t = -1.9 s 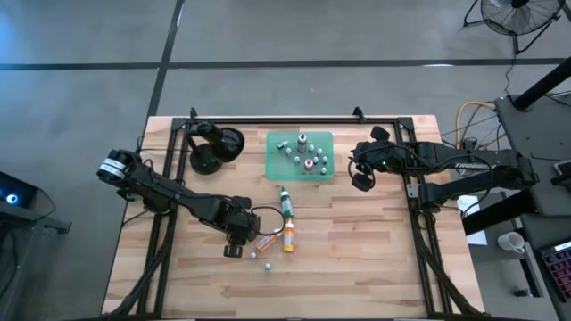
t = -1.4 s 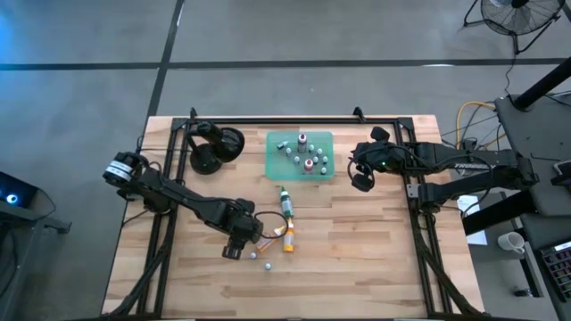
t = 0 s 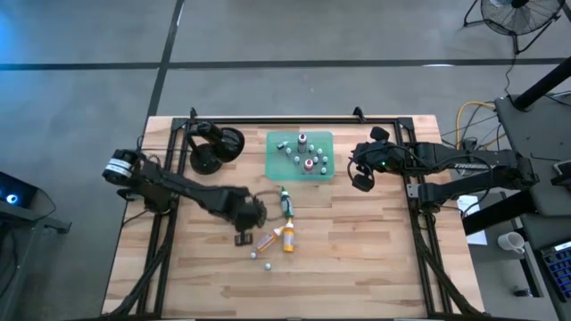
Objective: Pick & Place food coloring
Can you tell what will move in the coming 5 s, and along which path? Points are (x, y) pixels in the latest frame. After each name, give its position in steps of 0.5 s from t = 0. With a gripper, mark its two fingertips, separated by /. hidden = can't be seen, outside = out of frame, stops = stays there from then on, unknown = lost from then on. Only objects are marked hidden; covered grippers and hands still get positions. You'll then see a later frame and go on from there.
robot's left gripper: (255, 219)/(255, 221) (272, 156)/(273, 158) (281, 155)/(282, 157) (280, 155)/(281, 156) (279, 149)/(282, 154) (278, 174)/(277, 184) (266, 245)/(262, 256) (263, 252)/(259, 262) (259, 252)/(256, 262) stops

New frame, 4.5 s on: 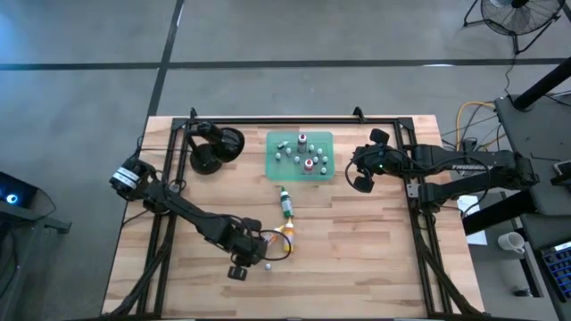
robot's left gripper: (260, 256)/(258, 262) (259, 256)/(258, 259) (251, 228)/(251, 230) (270, 146)/(271, 147) (281, 155)/(282, 157) (281, 161)/(282, 162) (278, 156)/(280, 161) (282, 187)/(281, 193) (280, 251)/(277, 257) (280, 264)/(277, 271) (275, 264)/(272, 271)

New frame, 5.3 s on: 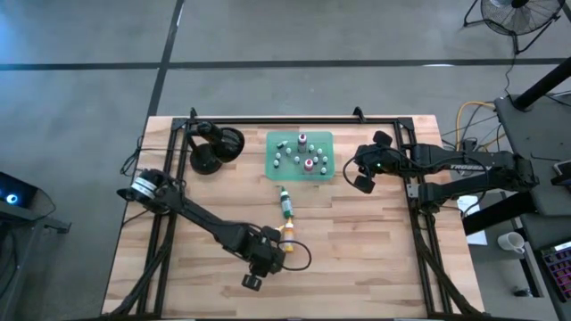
robot's left gripper: (276, 265)/(274, 272) (272, 265)/(269, 271) (274, 265)/(272, 270) (276, 260)/(275, 262) (279, 198)/(280, 200) (281, 153)/(281, 154) (283, 164)/(283, 166) (279, 168)/(280, 170) (277, 167)/(277, 172) (277, 157)/(278, 167) (271, 186)/(274, 195)

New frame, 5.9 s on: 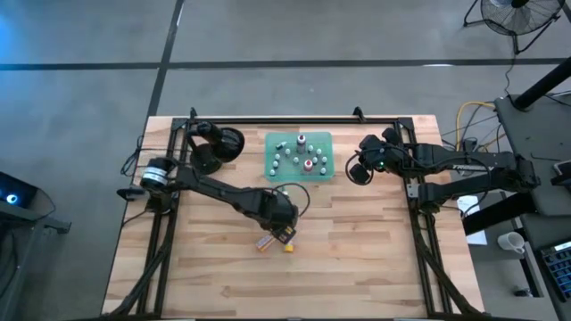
orange food coloring bottle: (269, 240) (269, 237) (269, 233) (285, 210) (303, 199) (311, 195) (316, 186) (319, 184) stops
robot's left gripper: (277, 224)/(283, 229) (278, 230)/(283, 236) (280, 225)/(284, 230) (289, 201)/(293, 206) (307, 185)/(310, 192) (316, 188)/(318, 195) (321, 177)/(323, 184) (325, 180)/(327, 187) (323, 180)/(324, 187) stops
robot's right gripper: (356, 151)/(359, 148) (356, 151)/(359, 148) (356, 152)/(359, 148) (347, 171)/(348, 167) (335, 183)/(334, 178) (334, 187)/(332, 181) (333, 192)/(327, 179) (328, 194)/(321, 182) (325, 194)/(318, 184) (321, 192)/(317, 185) (321, 188)/(318, 184)

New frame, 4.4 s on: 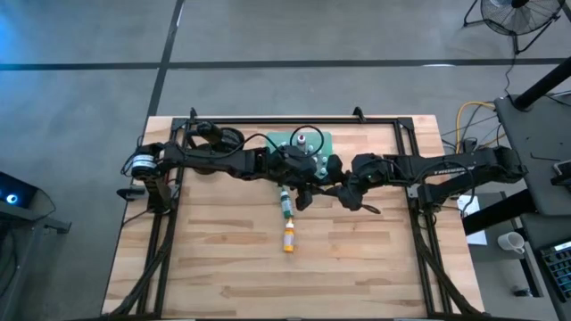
robot's left gripper: (322, 180)/(323, 186) (321, 180)/(322, 186) (311, 176)/(315, 186) (274, 178)/(282, 187) (244, 177)/(254, 185) (220, 181)/(229, 188) stops
robot's right gripper: (322, 193)/(316, 186) (321, 189)/(318, 184) (324, 190)/(321, 185) (318, 175)/(316, 169) (305, 163)/(304, 156) (290, 164)/(289, 158) (290, 164)/(290, 157) (294, 157)/(295, 150) (301, 153)/(302, 147) stops

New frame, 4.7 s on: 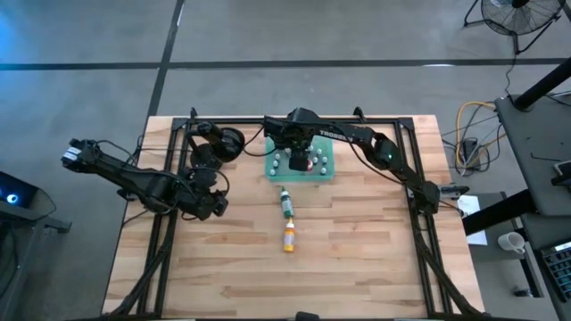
robot's left gripper: (219, 183)/(227, 190) (220, 182)/(228, 189) (238, 191)/(245, 197) (248, 203)/(253, 209) (273, 214)/(283, 215) (290, 221)/(301, 224) (289, 233)/(300, 236) (291, 238)/(302, 241) (289, 240)/(299, 243) (300, 238)/(305, 242) (298, 210)/(301, 216)
robot's right gripper: (302, 153)/(302, 145) (298, 146)/(300, 137) (300, 142)/(301, 132) (336, 170)/(337, 160) (360, 162)/(363, 155) (367, 164)/(370, 158) (366, 165)/(370, 158) (364, 166)/(367, 159) (362, 166)/(365, 160) (356, 184)/(355, 178) (335, 186)/(332, 180)

